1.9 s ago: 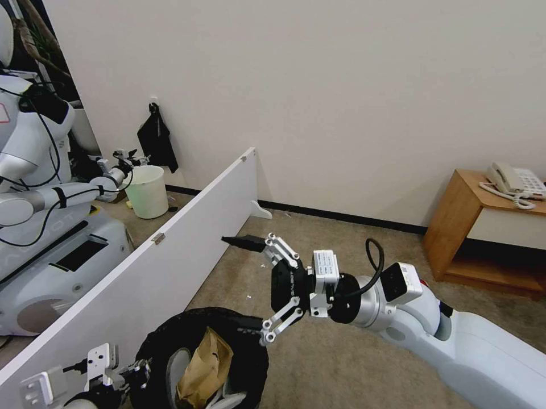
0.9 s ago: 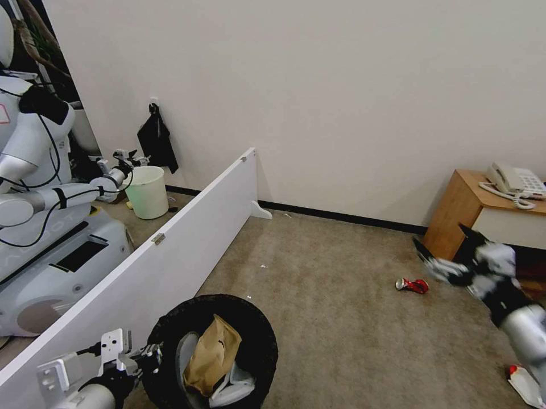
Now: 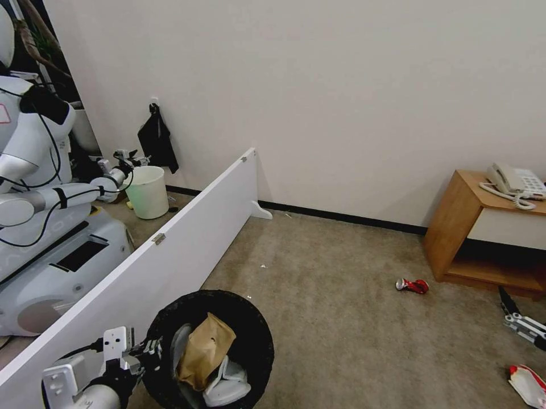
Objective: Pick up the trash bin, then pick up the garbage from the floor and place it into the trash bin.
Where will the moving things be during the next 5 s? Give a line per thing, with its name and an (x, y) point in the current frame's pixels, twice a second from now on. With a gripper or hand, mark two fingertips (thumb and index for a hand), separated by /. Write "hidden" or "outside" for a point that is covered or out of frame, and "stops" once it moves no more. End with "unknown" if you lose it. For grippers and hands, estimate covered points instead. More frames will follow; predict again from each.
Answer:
crumpled white tissue: hidden hidden hidden hidden hidden (414, 406) (398, 399) (382, 390) (365, 381) stops
red and white paper bag: (530, 386) (530, 386) (530, 386) (527, 384) (521, 380) (511, 374) (478, 351) (450, 333) (426, 319) stops
black plastic bag: hidden hidden (32, 72) (46, 83) (73, 102) (94, 121) (80, 141) (53, 154) (16, 161) (12, 163) (12, 164)
human hand on the left: outside outside (31, 20)/(38, 18) (46, 34)/(50, 33) (76, 59)/(75, 61) (99, 83)/(93, 89) (77, 104)/(73, 110) outside outside outside outside
human hand on the right: outside outside (39, 41)/(38, 50) (58, 49)/(56, 58) (93, 64)/(90, 73) (120, 80)/(117, 87) (92, 97)/(89, 104) (55, 109)/(54, 116) (11, 116)/(12, 123) (5, 119)/(7, 126) outside
robot's left gripper: (162, 333)/(164, 333) (149, 334)/(151, 333) (152, 335)/(154, 334) (156, 334)/(158, 333) (160, 331)/(162, 331) (162, 329)/(164, 329) stops
robot's right gripper: outside/(504, 291) outside/(484, 296) (540, 298)/(475, 302) (539, 301)/(474, 304) (538, 301)/(474, 305) (537, 302)/(473, 306) (532, 304)/(469, 308) (531, 306)/(468, 310) (529, 307)/(467, 311) (522, 308)/(462, 313) (498, 331)/(446, 332)

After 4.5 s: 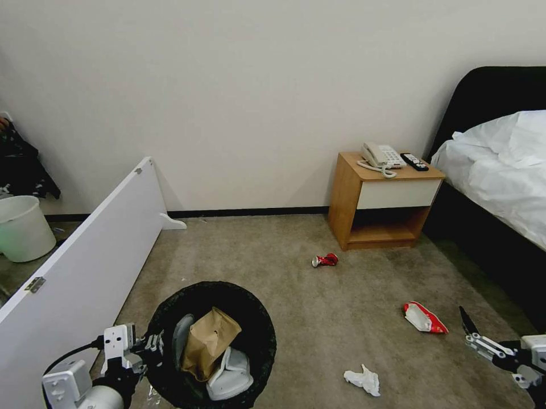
trash bin with black liner: (211, 347) (210, 347) (206, 348) (199, 348) (197, 347) (195, 346) (194, 347) (192, 345) stops
human hand on the right: (5, 119)/(7, 126) outside (7, 120)/(11, 127) (18, 135)/(26, 142) (29, 131)/(38, 142) (37, 129)/(46, 141) (32, 129)/(38, 139) outside outside outside outside
robot's left gripper: (162, 327)/(164, 327) (163, 325)/(165, 325) (156, 327)/(158, 326) (151, 329)/(153, 329) (147, 327)/(149, 327) (146, 326)/(148, 326) (146, 327)/(148, 326) (143, 324)/(145, 324) stops
robot's right gripper: (520, 309)/(461, 313) (496, 335)/(445, 336) (477, 354)/(435, 361) (450, 359)/(415, 365) (412, 357)/(381, 363) (389, 362)/(360, 370) (393, 365)/(364, 372) (383, 366)/(355, 375) (385, 373)/(357, 383) (373, 378)/(355, 385) (369, 378)/(365, 380)

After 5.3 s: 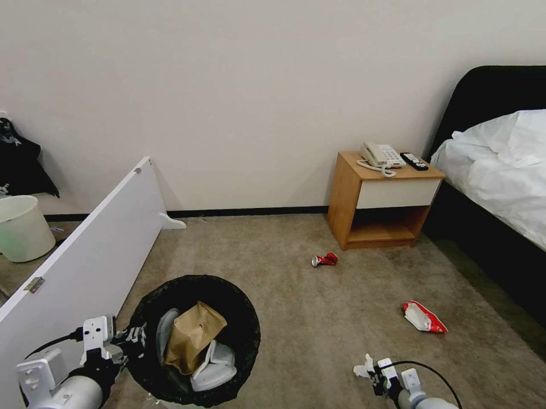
trash bin with black liner: (194, 342) (209, 343) (226, 337) (224, 340) (224, 338) (226, 338) stops
crumpled white tissue: (368, 369) (381, 318) (336, 251) (306, 266) (281, 274) (237, 274) (226, 290) (242, 362) stops
robot's left gripper: (144, 320)/(146, 320) (166, 319)/(167, 319) (178, 313)/(180, 313) (176, 317)/(178, 317) (177, 315)/(179, 314) (178, 315)/(179, 314) (180, 322)/(181, 321) stops
robot's right gripper: (368, 374)/(368, 375) (382, 307)/(381, 307) (340, 255)/(339, 256) (312, 271)/(312, 272) (286, 278)/(286, 278) (240, 278)/(240, 279) (235, 281)/(233, 297) (246, 269)/(239, 319) (255, 256)/(246, 311) (372, 238)/(344, 261) (493, 284)/(445, 289)

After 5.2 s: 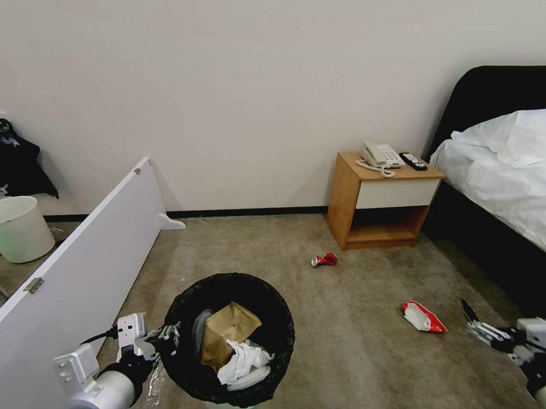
red and white paper bag: (424, 317) (424, 317) (424, 317) (424, 317) (424, 317) (426, 320) (435, 338) (452, 368) (469, 398) (474, 406) hidden
robot's right gripper: (522, 305)/(468, 306) outside/(498, 334) outside/(489, 349) (539, 361)/(483, 351) (539, 362)/(483, 351) (542, 364)/(485, 352) (541, 363)/(485, 351) (540, 361)/(484, 350) (538, 360)/(482, 349) (539, 358)/(483, 348) outside/(501, 351)

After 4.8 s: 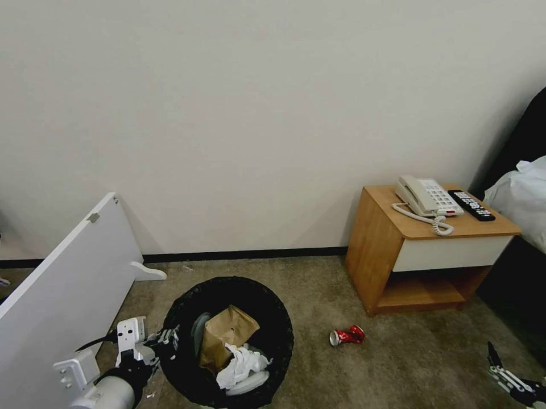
trash bin with black liner: (226, 343) (228, 341) (227, 342) (225, 345) (223, 346) (219, 346) (219, 346) (224, 347) (228, 349) (229, 351) (225, 358)
crumpled white tissue: (241, 365) (243, 361) (242, 362) (240, 366) (238, 368) (234, 368) (234, 368) (237, 370) (241, 373) (243, 375) (239, 385)
red and white paper bag: hidden hidden hidden hidden hidden hidden hidden hidden (508, 403) (503, 341) (468, 269)
robot's left gripper: (179, 322)/(180, 322) (180, 319)/(181, 318) (180, 320)/(181, 319) (178, 323)/(179, 322) (174, 325)/(176, 324) (171, 325)/(173, 324) (172, 324)/(174, 324) (172, 326)/(174, 325) (180, 328)/(182, 327) (185, 334)/(186, 334) (177, 337)/(179, 337)
robot's right gripper: outside/(496, 349) outside/(506, 369) (536, 402)/(487, 402) outside outside outside outside outside outside (512, 333)/(510, 333) (463, 256)/(461, 256)

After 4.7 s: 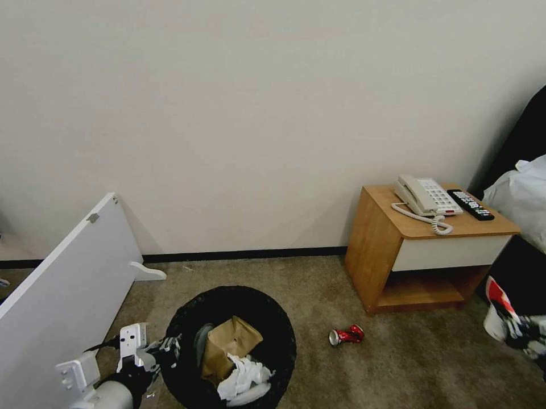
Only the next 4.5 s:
trash bin with black liner: (229, 352) (223, 361) (226, 360) (230, 357) (231, 353) (232, 352) (232, 351) (233, 350) (233, 350) (229, 348)
crumpled white tissue: (243, 377) (235, 390) (239, 388) (242, 384) (243, 379) (244, 377) (246, 374) (249, 372) (251, 370) (248, 366)
red and white paper bag: (501, 309) (445, 242) (367, 227) (322, 246) (269, 248) (254, 271) (258, 301) (262, 331) (262, 339) (256, 335)
robot's left gripper: (181, 332)/(183, 332) (175, 341)/(177, 341) (178, 339)/(180, 339) (183, 332)/(185, 331) (183, 329)/(185, 329) (185, 328)/(187, 328) stops
robot's right gripper: (497, 302)/(495, 302) (436, 230)/(434, 231) (355, 219)/(355, 221) (314, 237)/(314, 238) (262, 244)/(262, 245) (252, 266)/(251, 267) (243, 279)/(240, 291) (244, 274)/(236, 309) (250, 260)/(238, 300) (365, 230)/(334, 243)

